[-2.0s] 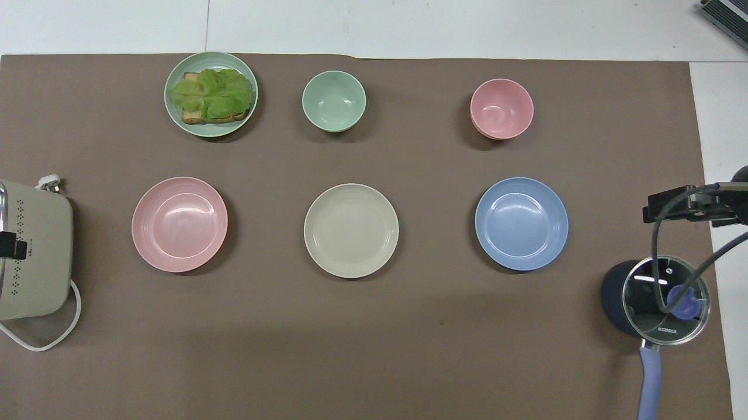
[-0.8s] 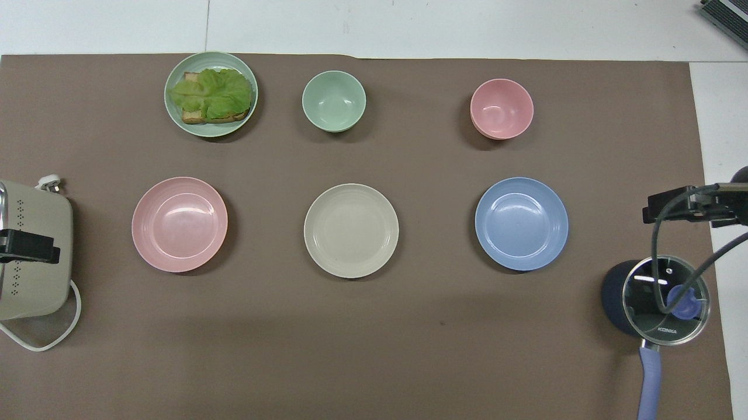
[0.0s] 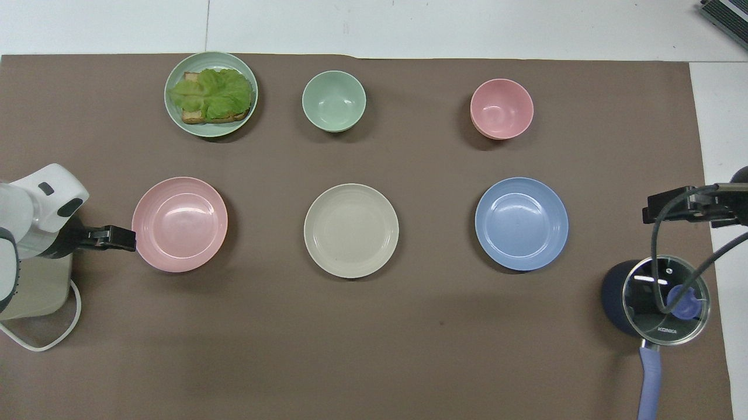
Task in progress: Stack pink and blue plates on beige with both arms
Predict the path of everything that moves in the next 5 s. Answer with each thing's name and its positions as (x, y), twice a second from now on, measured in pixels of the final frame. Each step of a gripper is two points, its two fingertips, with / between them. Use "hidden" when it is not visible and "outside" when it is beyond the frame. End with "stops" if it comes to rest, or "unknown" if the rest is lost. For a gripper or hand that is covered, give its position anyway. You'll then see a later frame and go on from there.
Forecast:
pink plate: (180, 224) (180, 224) (180, 224) (190, 229) (200, 232) (252, 231) (318, 232) (360, 231) (356, 232) stops
robot's left gripper: (132, 245)/(82, 248) (163, 236)/(121, 239) (168, 239)/(129, 242) (154, 240)/(146, 240) (148, 237)/(146, 238) (205, 236)/(203, 237) (272, 236)/(270, 236) (314, 237)/(312, 237) (316, 237)/(308, 238) (315, 225)/(276, 232) (210, 208)/(167, 212)
robot's right gripper: (713, 219)/(648, 216) (713, 219)/(648, 216) (713, 219)/(648, 216) (713, 219)/(648, 216) (713, 219)/(648, 216) (713, 220)/(648, 216) (713, 220)/(648, 217) (713, 221)/(648, 217) (713, 221)/(648, 217) (713, 221)/(648, 217) (697, 220)/(635, 216)

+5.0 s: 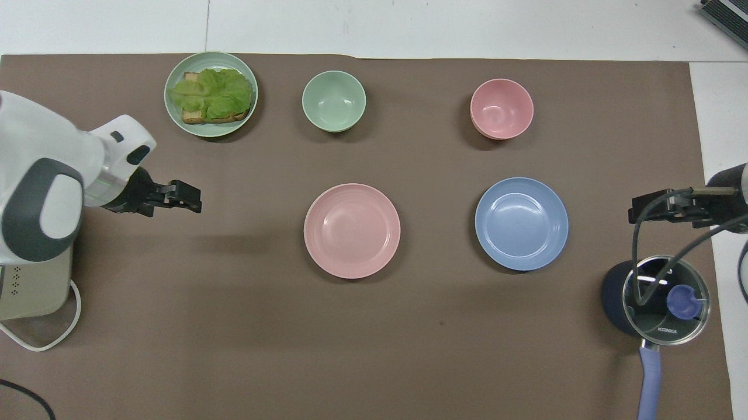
blue plate: (521, 224) (521, 224) (521, 224) (521, 224) (521, 224) (521, 224) (522, 222) (520, 217) (494, 211) (429, 207) (376, 210)
robot's left gripper: (200, 207)/(156, 211) (121, 203)/(69, 205) (79, 200)/(17, 201) (69, 201)/(2, 205) (64, 201)/outside stops
robot's right gripper: (695, 220)/(634, 216) (664, 219)/(611, 215) (631, 208)/(583, 204) (600, 209)/(558, 206) (582, 221)/(544, 220) (574, 224)/(551, 225) (564, 223)/(560, 223) (574, 212)/(572, 212) (555, 203)/(553, 203) (478, 208)/(476, 208) (422, 215)/(420, 215)

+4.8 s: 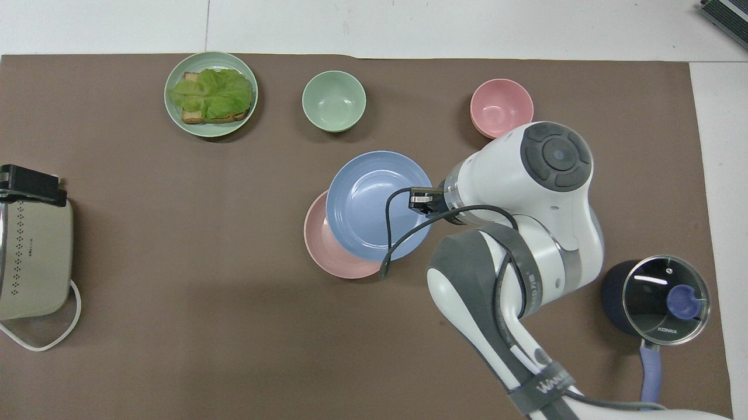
blue plate: (381, 207) (366, 215) (355, 222) (352, 224) stops
robot's right gripper: (433, 213)/(430, 213) (415, 218)/(412, 218) (400, 227)/(398, 227) (398, 226)/(396, 226) (410, 226)/(383, 225) (451, 198)/(407, 194) (517, 186)/(468, 181) (621, 189)/(564, 183) (696, 195)/(630, 191) (697, 205)/(631, 205) (729, 217)/(661, 214)

